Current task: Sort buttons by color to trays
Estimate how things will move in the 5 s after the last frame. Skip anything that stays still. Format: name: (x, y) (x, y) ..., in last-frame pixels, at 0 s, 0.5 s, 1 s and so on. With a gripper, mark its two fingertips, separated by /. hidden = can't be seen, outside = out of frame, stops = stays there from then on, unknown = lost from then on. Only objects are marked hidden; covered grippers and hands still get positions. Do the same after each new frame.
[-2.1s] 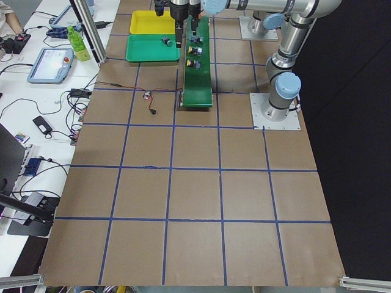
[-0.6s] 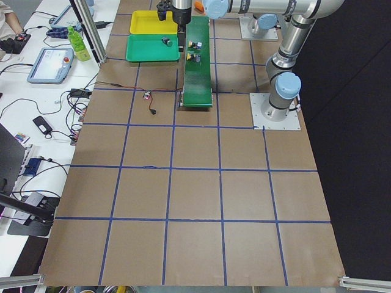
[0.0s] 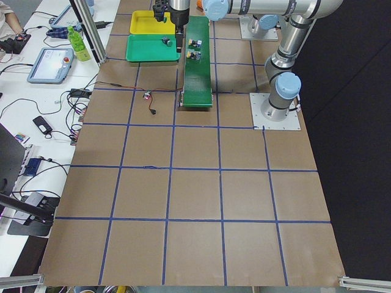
green push button: (161, 19) (157, 29) (154, 38) (151, 46) stops
yellow push button: (195, 43) (195, 42) (195, 40) (195, 38) (195, 36) (195, 35) (194, 33) (186, 30) (177, 27) (169, 24) (169, 24)
yellow push button: (194, 56) (194, 54) (194, 52) (194, 50) (194, 48) (194, 46) (194, 44) (194, 43) (194, 41) (194, 40) (194, 38)
robot's left gripper: (179, 53)/(179, 40) (177, 54)/(177, 41) (178, 52)/(178, 40) (179, 52)/(179, 39) (179, 50)/(179, 38) (181, 52)/(181, 39) (179, 51)/(179, 38) (180, 50)/(180, 37) (182, 48)/(182, 35) (183, 47)/(182, 35) (188, 49)/(188, 37)
robot's right gripper: (160, 22)/(162, 19) (153, 38)/(156, 35) (161, 31)/(167, 25) (188, 28)/(191, 21) (193, 35)/(196, 28) (194, 38)/(197, 31) (196, 37)/(197, 33) (179, 21)/(180, 18) (170, 16)/(171, 13) (172, 15)/(173, 7) (187, 11)/(188, 2)

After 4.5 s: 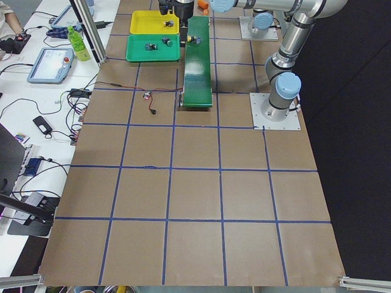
yellow push button: (194, 40) (194, 38) (194, 37) (194, 35) hidden hidden hidden hidden (158, 27) stops
robot's left gripper: (183, 47)/(183, 35) (188, 49)/(188, 37) (190, 51)/(190, 39) (186, 51)/(185, 39) (185, 53)/(185, 40) (186, 51)/(185, 38) (186, 52)/(185, 40) (185, 51)/(185, 39) stops
robot's right gripper: (172, 15)/(173, 7) (188, 11)/(189, 3) (197, 25)/(198, 17) (196, 35)/(197, 27) (197, 38)/(198, 33) (189, 29)/(190, 26) (168, 18)/(169, 15) (161, 23)/(162, 20) (164, 16)/(166, 8) outside outside

